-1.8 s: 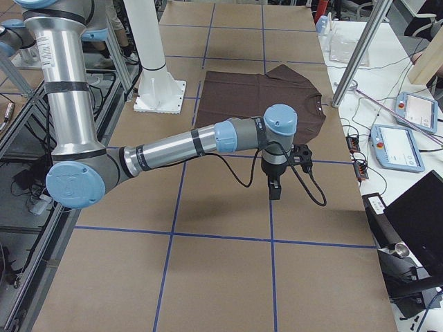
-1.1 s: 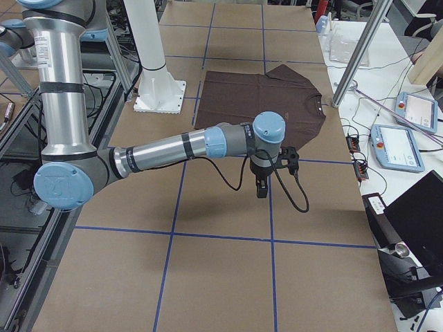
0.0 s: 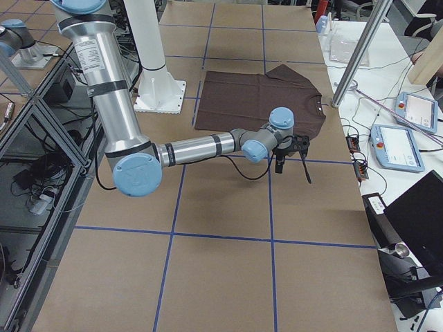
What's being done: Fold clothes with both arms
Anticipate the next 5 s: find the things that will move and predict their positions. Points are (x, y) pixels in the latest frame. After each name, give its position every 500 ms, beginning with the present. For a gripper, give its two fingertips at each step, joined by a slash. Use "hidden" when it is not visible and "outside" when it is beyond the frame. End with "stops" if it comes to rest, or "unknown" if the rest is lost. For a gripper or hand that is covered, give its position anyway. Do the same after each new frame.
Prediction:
robot's right gripper: (282, 154)/(280, 171) (290, 147)/(287, 160) (295, 146)/(292, 157) (295, 149)/(293, 157) (293, 150)/(291, 157) (290, 151)/(289, 158) (290, 152)/(290, 154) (290, 147)/(290, 147) (292, 135)/(292, 135) (293, 122)/(293, 122) (294, 117)/(293, 117)

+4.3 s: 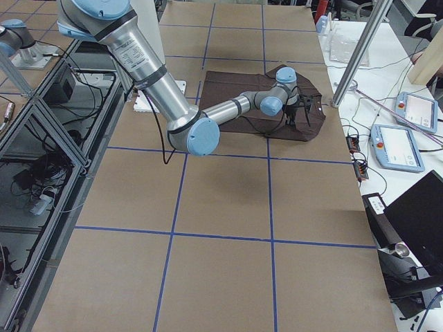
robot's left gripper: outside/(257, 0) outside outside/(257, 2) (268, 18)/(266, 22) (276, 37)/(276, 41) (279, 47)/(280, 52) (281, 56)/(283, 61) (283, 61)/(284, 65) (284, 62)/(285, 66) stops
robot's right gripper: (292, 126)/(292, 126) (295, 118)/(295, 118) (291, 111)/(290, 117) (289, 94)/(286, 109) (283, 97)/(278, 114) (273, 102)/(268, 121) (271, 102)/(266, 121) stops

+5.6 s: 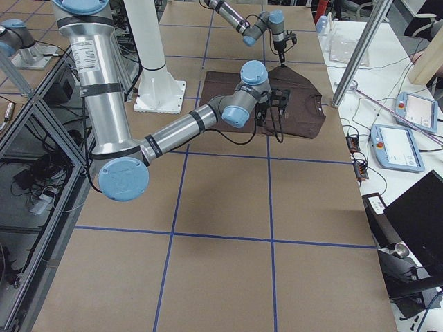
robot's left gripper: (282, 67)/(283, 67) (287, 72)/(287, 72) (281, 86)/(281, 86) (273, 84)/(276, 86) (259, 72)/(262, 73) (257, 68)/(260, 69) (257, 68)/(260, 69) (257, 69)/(260, 70) (257, 69)/(260, 70) (258, 69)/(260, 69) (240, 68)/(243, 69)
robot's right gripper: (270, 104)/(264, 123) (269, 103)/(264, 122) (268, 103)/(262, 122) (262, 97)/(256, 116) (230, 95)/(222, 110) (203, 102)/(193, 113) (201, 115)/(193, 124) (203, 120)/(195, 129) (202, 125)/(197, 130) (201, 126)/(201, 126) (203, 116)/(203, 117)

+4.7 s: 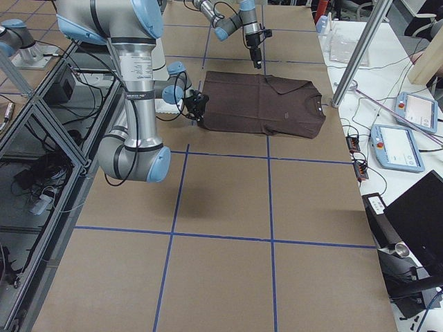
robot's left gripper: (255, 68)/(258, 69) (228, 65)/(231, 67) (219, 65)/(222, 69) (213, 69)/(216, 73) (210, 70)/(213, 75) (209, 71)/(211, 75) (208, 72)/(209, 74) (206, 72)/(206, 72) (202, 67)/(202, 67) (200, 65)/(200, 65) (233, 65)/(233, 65)
robot's right gripper: (202, 122)/(202, 122) (204, 112)/(204, 113) (206, 110)/(206, 110) (207, 110)/(206, 110) (207, 110)/(207, 110) (207, 110)/(206, 110) (207, 109)/(207, 110) (208, 109)/(208, 109) (198, 107)/(197, 107) (195, 102)/(194, 102) (231, 97)/(231, 97)

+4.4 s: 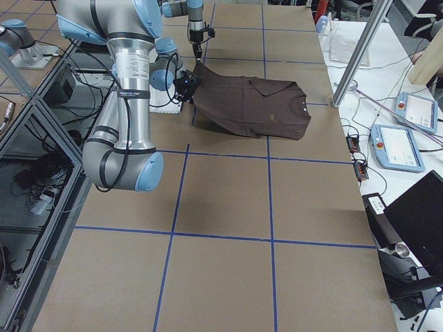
dark brown T-shirt: (252, 103) (259, 104) (266, 105) (272, 106) stops
robot's left gripper: (199, 65)/(199, 65) (228, 65)/(228, 65) (262, 65)/(262, 65) (278, 67)/(278, 67) (285, 69)/(285, 69) (286, 69)/(287, 70) (287, 68)/(289, 70) (286, 67)/(287, 68) stops
robot's right gripper: (193, 103)/(192, 103) (227, 96)/(227, 97) (260, 108)/(260, 108) (287, 126)/(287, 126) (295, 127)/(295, 128) (297, 129)/(296, 130) (296, 127)/(291, 134) (274, 120)/(266, 131) (259, 125)/(250, 134) (251, 131)/(243, 139) (245, 135)/(245, 135)

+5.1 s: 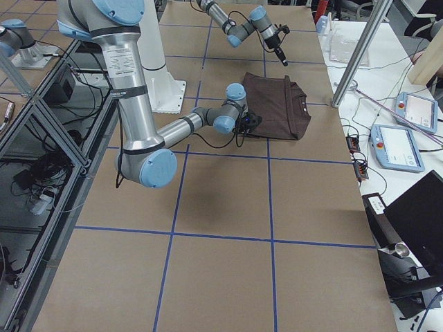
dark brown T-shirt: (275, 107) (273, 108) (270, 108) (251, 115) (241, 117) (235, 117) (229, 118) stops
robot's left gripper: (285, 65)/(286, 66) (286, 65)/(287, 66) (286, 65)/(287, 66) (286, 65)/(287, 66) (279, 67)/(280, 68) (264, 72)/(265, 73) (250, 77)/(251, 77) (240, 77)/(242, 79) (234, 80)/(236, 83) (233, 82)/(235, 85) (237, 83)/(238, 83)
robot's right gripper: (245, 133)/(245, 133) (242, 128)/(242, 128) (237, 127)/(237, 127) (208, 118)/(208, 118) (176, 106)/(176, 106) (166, 111)/(166, 112) (181, 111)/(172, 120) (223, 106)/(212, 119) (235, 108)/(224, 122) stops

